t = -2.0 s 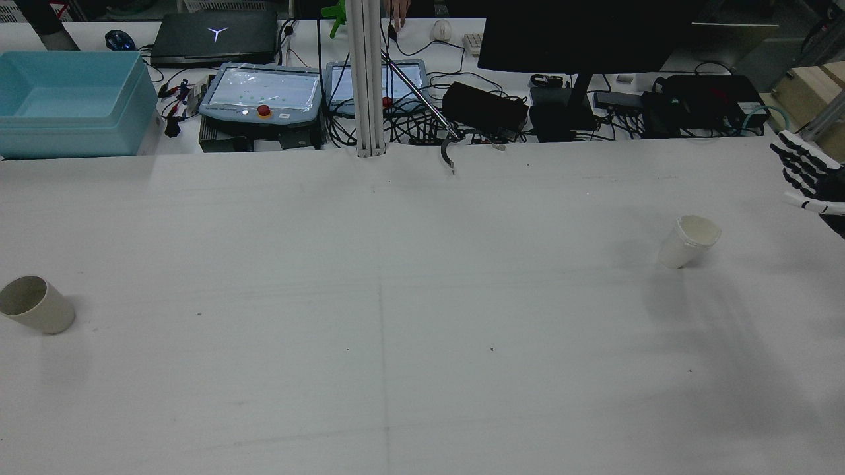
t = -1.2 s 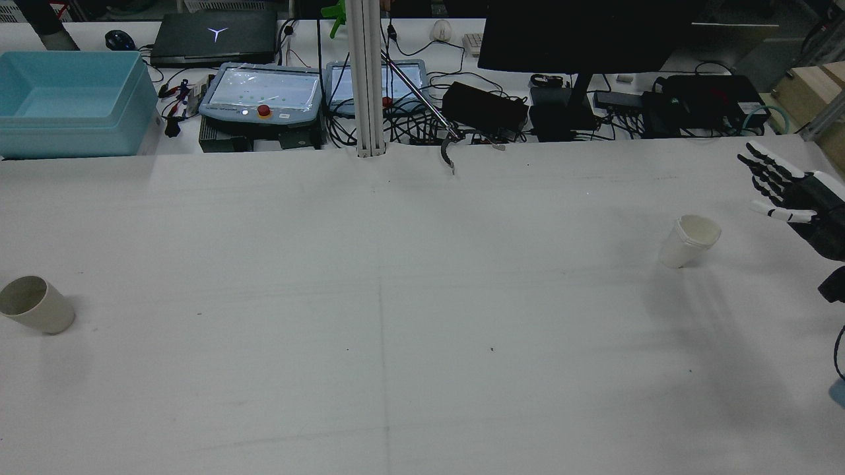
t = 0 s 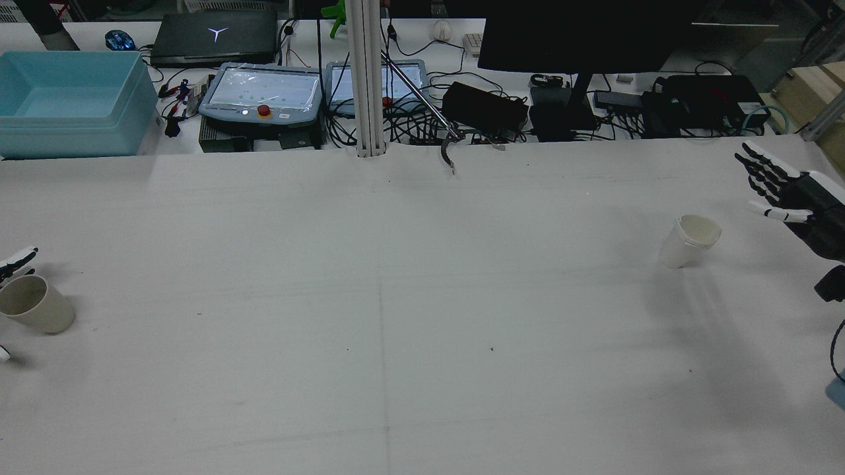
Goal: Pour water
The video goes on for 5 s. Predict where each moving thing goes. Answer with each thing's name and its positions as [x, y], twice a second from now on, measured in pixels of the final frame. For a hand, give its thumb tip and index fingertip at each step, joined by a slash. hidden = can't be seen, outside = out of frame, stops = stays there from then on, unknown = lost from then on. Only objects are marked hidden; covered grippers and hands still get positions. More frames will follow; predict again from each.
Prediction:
white paper cup: [37, 305] [37, 305] [36, 305] [33, 303] [32, 294] [43, 283] [55, 269] stops
left robot hand: [9, 356]/[37, 248] [32, 347]/[55, 245] [39, 349]/[65, 245] [43, 341]/[69, 244] [50, 328]/[71, 241] [66, 304]/[83, 230] [79, 290]/[96, 218] stops
right robot hand: [749, 202]/[742, 144] [750, 204]/[744, 145] [753, 209]/[748, 150] [755, 212]/[753, 153] [759, 212]/[756, 153] [763, 219]/[757, 163] [742, 239]/[732, 183] [723, 252]/[712, 195] [709, 255]/[702, 199] [696, 253]/[684, 199] [684, 250]/[662, 204]

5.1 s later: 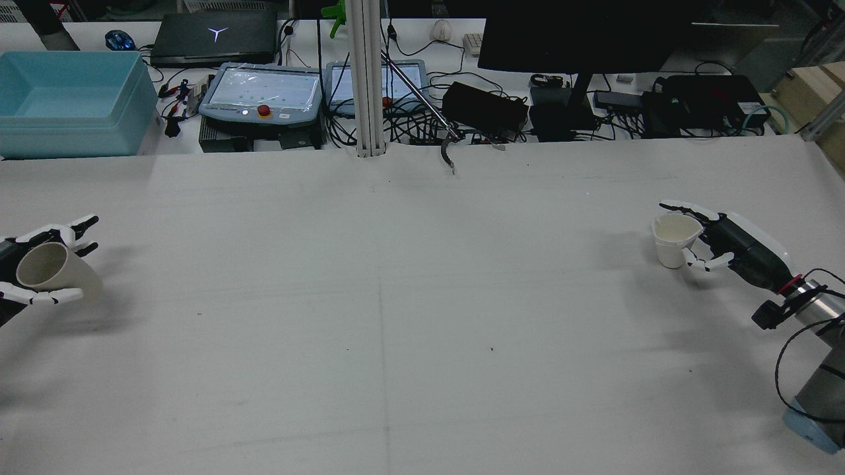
white paper cup: [58, 270] [61, 272] [95, 274] [217, 268] [331, 270] [382, 266] [404, 255] [404, 255] [351, 263] [257, 270] [183, 246]
white paper cup: [675, 239] [682, 227] [694, 169] [698, 77] [631, 30] [515, 91] [439, 184] [458, 173] [562, 116] [700, 102] [762, 163]
left robot hand: [82, 293]/[98, 218] [85, 293]/[101, 219] [118, 296]/[137, 220] [241, 292]/[254, 223] [355, 294]/[363, 229] [406, 289]/[412, 227] [429, 278]/[429, 216] [428, 278]/[425, 214] [375, 284]/[385, 221] [280, 288]/[294, 227] [204, 264]/[221, 203]
right robot hand: [683, 249]/[659, 205] [688, 241]/[654, 192] [694, 184]/[661, 127] [698, 88]/[657, 43] [631, 42]/[589, 16] [520, 101]/[480, 82] [450, 193]/[408, 169] [463, 185]/[416, 160] [564, 134]/[516, 86] [702, 117]/[664, 52] [764, 170]/[732, 120]

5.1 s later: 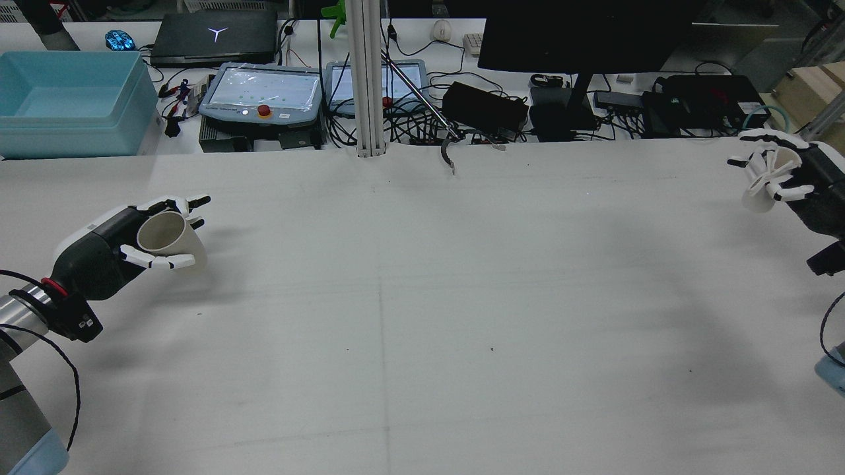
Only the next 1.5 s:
white paper cup: [172, 240] [136, 252] [115, 263] [112, 266]
white paper cup: [768, 177] [761, 198] [752, 206] [712, 203]
left robot hand: [193, 259]/[210, 198] [160, 270]/[176, 210] [137, 281]/[154, 220] [134, 295]/[147, 220]
right robot hand: [771, 182]/[739, 136] [761, 199]/[737, 150] [755, 202]/[742, 144] [742, 202]/[753, 134]

